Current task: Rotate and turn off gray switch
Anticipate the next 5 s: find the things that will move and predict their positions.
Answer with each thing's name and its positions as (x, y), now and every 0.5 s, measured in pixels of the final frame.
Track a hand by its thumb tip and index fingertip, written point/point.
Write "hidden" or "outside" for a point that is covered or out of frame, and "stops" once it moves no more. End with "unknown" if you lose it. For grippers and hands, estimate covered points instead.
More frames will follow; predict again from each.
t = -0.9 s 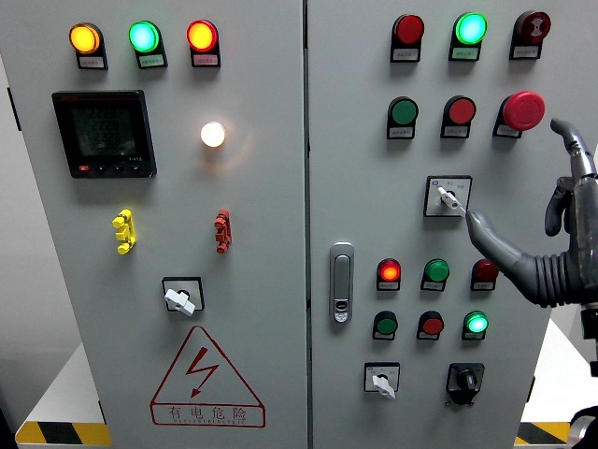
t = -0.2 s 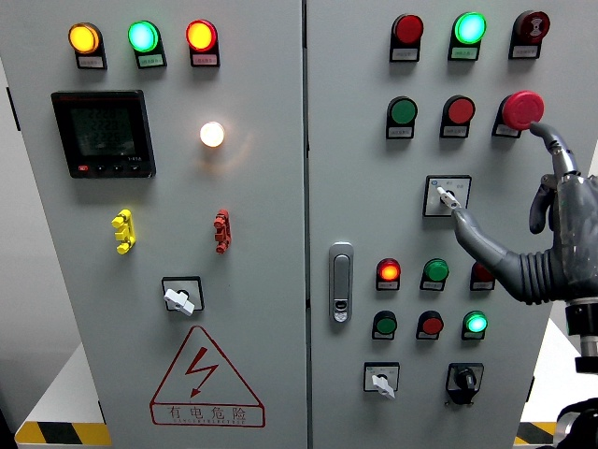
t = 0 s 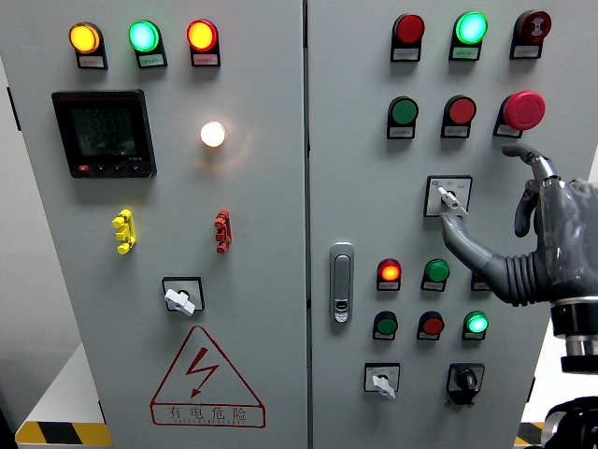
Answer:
gray five-fingered robot hand: (444, 216)/(505, 150) (436, 217)/(480, 193) (431, 217)/(473, 206) (423, 218)/(466, 207) (418, 216)/(461, 207) (415, 215)/(459, 206) (425, 208)/(457, 206) (438, 198)/(456, 207) (441, 195)/(455, 210) (441, 195)/(455, 210) (447, 196)/(459, 212)

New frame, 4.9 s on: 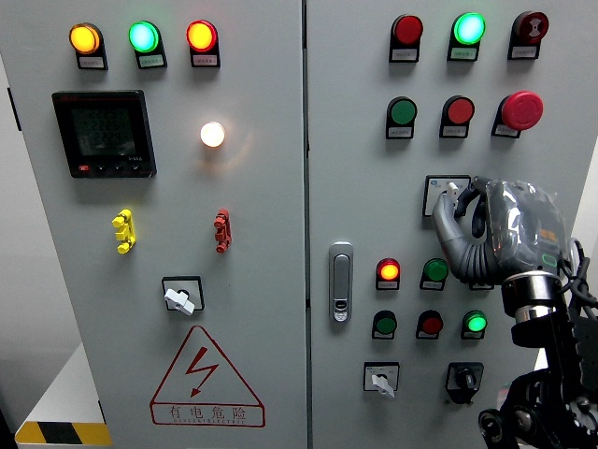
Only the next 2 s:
gray five-fingered robot hand: (445, 196)/(457, 214) (457, 195)/(466, 205) (461, 198)/(484, 183) (460, 236)/(507, 169) (459, 267)/(525, 157)

